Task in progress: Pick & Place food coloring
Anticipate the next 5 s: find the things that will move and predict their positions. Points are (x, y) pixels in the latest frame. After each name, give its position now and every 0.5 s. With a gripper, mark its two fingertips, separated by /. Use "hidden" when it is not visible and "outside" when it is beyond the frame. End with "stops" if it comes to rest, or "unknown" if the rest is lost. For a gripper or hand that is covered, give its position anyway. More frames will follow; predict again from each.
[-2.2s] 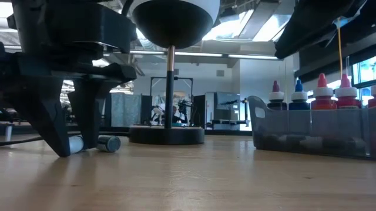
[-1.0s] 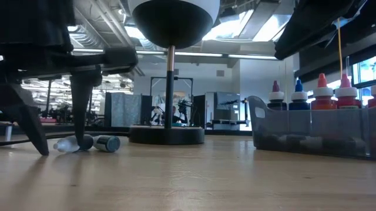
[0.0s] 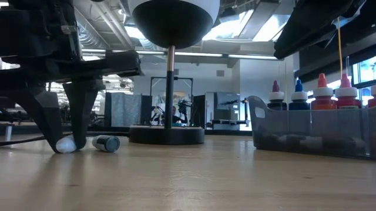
small dark bottle with white cap: (68, 144) (144, 98) (219, 52) (295, 6) (285, 68) (280, 87) (278, 103) (282, 126) (283, 137) stops
robot's left gripper: (73, 155)/(59, 157) (100, 142)/(88, 147) (255, 18)/(257, 12) outside (279, 80)/(284, 78) (277, 88)/(283, 87) (278, 88)/(284, 87) (278, 84)/(287, 82) (278, 81)/(280, 85) (147, 125)/(123, 137) (118, 136)/(90, 149)
robot's right gripper: (276, 51)/(276, 57) (281, 27)/(277, 36) outside outside outside outside outside outside outside outside outside

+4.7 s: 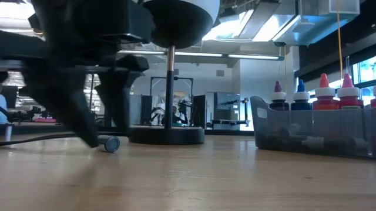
small dark bottle with white cap: (106, 144) (98, 143) (90, 143) (105, 126) (215, 46) (288, 17) (290, 66) (284, 90) (279, 118) (278, 130) (278, 130)
robot's left gripper: (125, 134)/(97, 147) (115, 139)/(87, 152) (101, 150)/(74, 159) (86, 156)/(78, 158) (235, 49)/(234, 44) (305, 5)/outside (294, 54)/(299, 52) (284, 86)/(290, 85) (284, 73)/(294, 71) (249, 47)/(253, 38) (178, 39)/(179, 35)
robot's right gripper: outside outside outside outside outside outside outside outside outside outside (330, 7)/(324, 17)

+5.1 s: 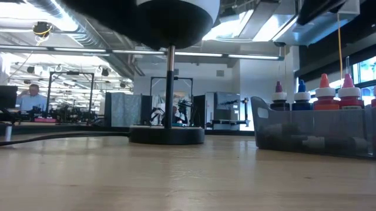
small dark bottle with white cap: (278, 130) (278, 130) (278, 130) (280, 130) (283, 130) stops
robot's left gripper: (163, 47)/(163, 45) (146, 50)/(144, 48) (148, 51)/(146, 49) (147, 51)/(146, 49) (148, 52)/(146, 49) (143, 0)/outside outside outside outside outside (97, 16)/(88, 5)
robot's right gripper: (307, 14)/(303, 23) (305, 97)/(305, 95) (324, 116)/(325, 111) (318, 112)/(320, 106) (337, 127)/(338, 120) (286, 69)/(285, 64) (290, 56)/(288, 51) (312, 25)/(310, 25) (332, 7)/(326, 14) (343, 5)/(334, 12) (339, 16)/(330, 23)

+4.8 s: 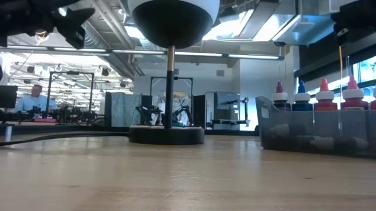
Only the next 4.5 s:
robot's left gripper: (93, 9)/outside (99, 27)/(91, 17) (99, 27)/(91, 17) (100, 27)/(92, 17) (100, 28)/(92, 20) (99, 26)/(91, 18) (99, 46)/(91, 38) stops
robot's right gripper: (341, 10)/(332, 16) (335, 26)/(327, 32) (325, 36)/(318, 41) (311, 44)/(304, 48) (301, 55)/(296, 57) (301, 56)/(296, 60) stops

